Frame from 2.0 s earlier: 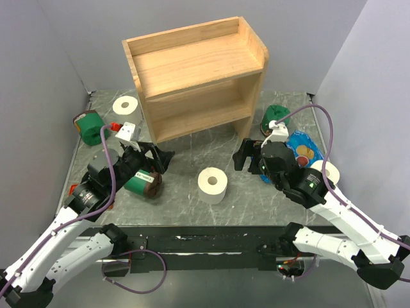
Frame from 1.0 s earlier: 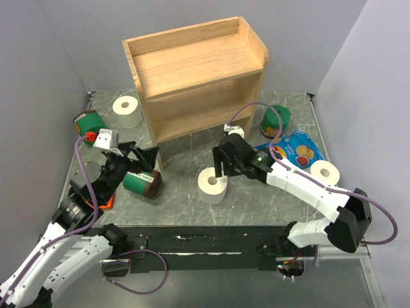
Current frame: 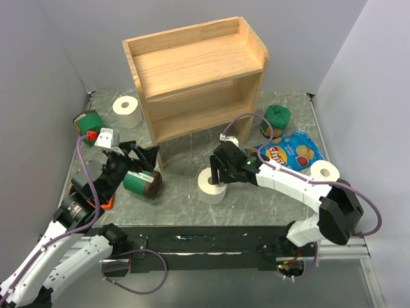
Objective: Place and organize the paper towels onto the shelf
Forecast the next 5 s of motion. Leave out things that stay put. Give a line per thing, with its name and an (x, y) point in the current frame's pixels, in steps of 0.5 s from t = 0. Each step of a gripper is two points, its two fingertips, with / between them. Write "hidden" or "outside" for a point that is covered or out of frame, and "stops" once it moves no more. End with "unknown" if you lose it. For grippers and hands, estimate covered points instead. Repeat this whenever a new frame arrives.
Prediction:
white paper towel roll: (212, 185) (215, 183) (220, 168) (232, 103) (246, 56) (246, 44) (241, 41) (236, 38) stops
robot's right gripper: (214, 180)/(231, 178) (216, 181)/(227, 180) (222, 167)/(233, 166) (237, 105)/(250, 104) (263, 46)/(277, 48) (262, 42)/(275, 44) (252, 43)/(266, 46) (254, 31)/(271, 34) (269, 82)/(288, 84) (303, 124)/(322, 130) (305, 162)/(322, 168)

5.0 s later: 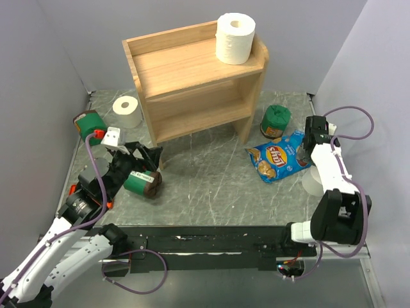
white paper towel roll: (320, 178) (320, 178) (320, 178) (317, 176) (303, 140) (264, 107) (226, 67) (212, 56) (207, 51) (201, 47) (201, 47)
robot's right gripper: (306, 162)/(322, 168) (310, 161)/(326, 170) (308, 165)/(322, 172) (310, 165)/(320, 170) (294, 133)/(306, 135) (259, 116)/(270, 108) (223, 89)/(231, 74) (206, 75)/(211, 60) (204, 76)/(208, 61) (206, 60)/(213, 41) (206, 76)/(215, 60)

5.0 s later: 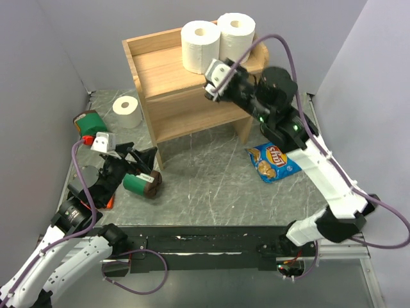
white paper towel roll: (127, 112) (127, 112) (127, 112) (127, 112) (127, 112) (127, 112) (127, 112) (124, 109) (121, 106) (109, 78) (103, 61)
robot's left gripper: (133, 142)/(156, 146) (107, 140)/(125, 129) (95, 127)/(109, 111) (106, 116)/(116, 101) (111, 118)/(120, 103) (115, 115)/(124, 101) (116, 117)/(125, 105) (117, 116)/(124, 107) (112, 112)/(120, 104) (88, 73)/(98, 63) (82, 61)/(93, 52)
robot's right gripper: (206, 76)/(215, 61) (236, 121)/(252, 110) (244, 151)/(265, 143) (257, 163)/(278, 157) (260, 165)/(281, 158) (258, 164)/(280, 158) (258, 164)/(280, 158) (258, 165)/(280, 158) (258, 165)/(280, 158) (261, 165)/(284, 158) (262, 167)/(285, 160)

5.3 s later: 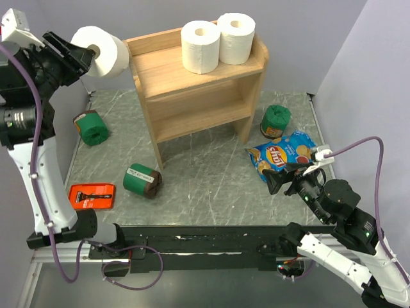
white paper towel roll: (100, 52) (113, 51) (137, 48) (148, 50) (156, 53) (163, 56) stops
robot's left gripper: (81, 59)/(92, 51) (94, 57)/(104, 50) (120, 53)/(130, 46) (125, 52)/(135, 45) (128, 50)/(141, 41) (122, 51)/(138, 42) (105, 119)/(126, 110) (114, 159)/(135, 150) (115, 155)/(135, 147) stops
robot's right gripper: (263, 169)/(285, 162) (263, 170)/(285, 164) (263, 170)/(285, 164) (263, 170)/(286, 163) (264, 170)/(287, 163) (264, 169)/(286, 163) (242, 163)/(265, 158) (268, 136)/(289, 142) (288, 114)/(302, 125) (286, 112)/(297, 123) (279, 118)/(288, 126)

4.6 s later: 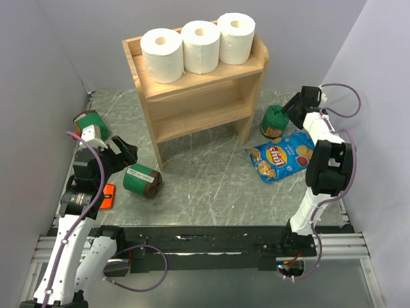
green wrapped paper roll: (275, 121) (275, 121) (277, 119) (283, 108) (270, 132) (237, 133) (231, 107) (232, 100) (233, 96) stops
robot's right gripper: (284, 113)/(295, 123) (279, 118)/(287, 125) (280, 118)/(287, 124) (289, 105)/(296, 111) (279, 132)/(288, 136) (242, 130)/(250, 132) (237, 105)/(246, 109) (238, 98)/(245, 103) (238, 93)/(245, 100) (239, 90)/(248, 98) (238, 89)/(248, 98)

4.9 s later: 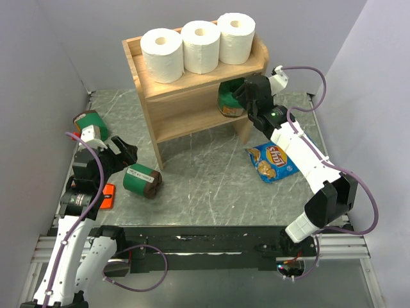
green wrapped paper roll: (143, 181) (143, 181) (143, 181) (143, 181) (143, 181) (143, 181) (147, 182) (151, 182) (152, 182) (154, 181) (165, 180)
robot's left gripper: (115, 155)/(135, 147) (115, 155)/(135, 147) (115, 155)/(135, 147) (115, 155)/(135, 147) (115, 156)/(134, 147) (115, 169)/(131, 154) (122, 174)/(135, 158) (130, 178)/(143, 162) (115, 173)/(130, 156) (112, 171)/(127, 155) (115, 172)/(131, 156)
robot's right gripper: (238, 89)/(248, 98) (238, 86)/(249, 96) (241, 83)/(250, 90) (239, 106)/(244, 109) (233, 98)/(238, 101) (230, 109)/(241, 112) (214, 154)/(225, 154) (177, 169)/(188, 167) (162, 176)/(173, 174) (163, 180)/(172, 178) (181, 183)/(190, 182)

